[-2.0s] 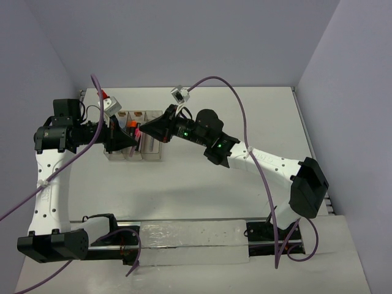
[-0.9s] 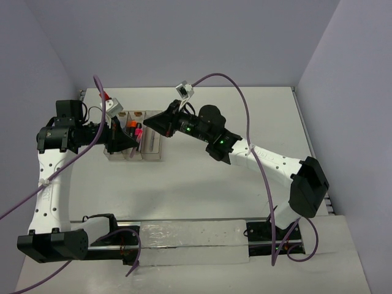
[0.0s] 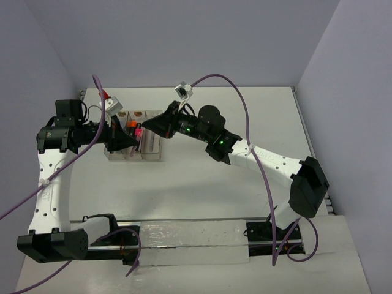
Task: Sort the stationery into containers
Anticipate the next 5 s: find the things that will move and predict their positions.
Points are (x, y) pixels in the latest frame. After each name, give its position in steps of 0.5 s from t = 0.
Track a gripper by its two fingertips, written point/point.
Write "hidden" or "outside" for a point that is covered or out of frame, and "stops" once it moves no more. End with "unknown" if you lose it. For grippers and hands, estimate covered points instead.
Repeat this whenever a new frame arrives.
slim orange-pink pen: (136, 144) (136, 143) (135, 142) (136, 138) (137, 136) (139, 137) (140, 140) (142, 141) (143, 138) stops
robot's left gripper: (138, 141)/(138, 141) (138, 141)/(138, 141) (138, 140)/(138, 140) (138, 135)/(138, 135) (139, 133)/(139, 133) (139, 133)/(139, 133) (141, 140)/(141, 140) (143, 141)/(143, 141) (143, 137)/(143, 137) stops
robot's right gripper: (143, 123)/(144, 122) (141, 125)/(142, 125) (140, 128)/(141, 127) (138, 132)/(139, 131) (141, 130)/(142, 129) (148, 120)/(148, 119) (148, 117)/(149, 116) (146, 115)/(147, 114) (146, 116)/(147, 115) (147, 118)/(147, 117) (147, 120)/(148, 119)

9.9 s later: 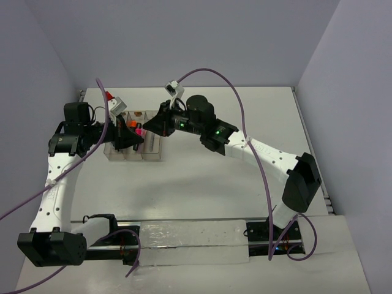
slim orange-pink pen: (142, 140) (143, 135) (144, 132) (144, 130) (143, 130) (142, 127) (140, 121) (138, 116) (141, 115) (153, 130) (155, 134)
clear pen cap: (145, 124) (145, 120) (145, 117) (145, 115) (145, 114) (143, 112) (141, 107) (139, 103) (141, 104) (154, 121) hidden
robot's left gripper: (143, 139)/(143, 139) (144, 134)/(144, 134) (144, 127)/(144, 127) (145, 125)/(145, 125) (144, 125)/(144, 125) (144, 126)/(144, 126) (143, 126)/(143, 126) (139, 116)/(139, 116) (140, 115)/(140, 115) (153, 130)/(153, 130) (156, 136)/(156, 136)
robot's right gripper: (144, 125)/(145, 125) (143, 124)/(144, 123) (144, 118)/(145, 118) (144, 118)/(145, 117) (143, 118)/(144, 117) (142, 118)/(144, 118) (141, 118)/(143, 117) (135, 139)/(139, 135) (175, 133)/(182, 129) (195, 138)/(201, 136) (200, 138)/(207, 136)

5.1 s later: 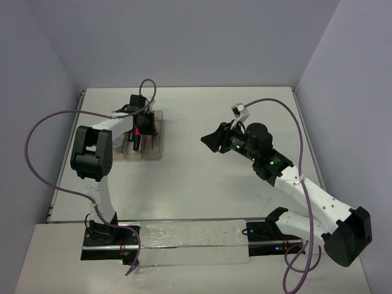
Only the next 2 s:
robot's left gripper: (156, 134)/(156, 134) (156, 134)/(157, 133) (155, 134)/(157, 133) (155, 131)/(157, 131) (137, 103)/(140, 103)
robot's right gripper: (202, 138)/(208, 136) (204, 136)/(211, 134) (204, 136)/(211, 134) (205, 137)/(211, 135) (214, 134)/(223, 133)

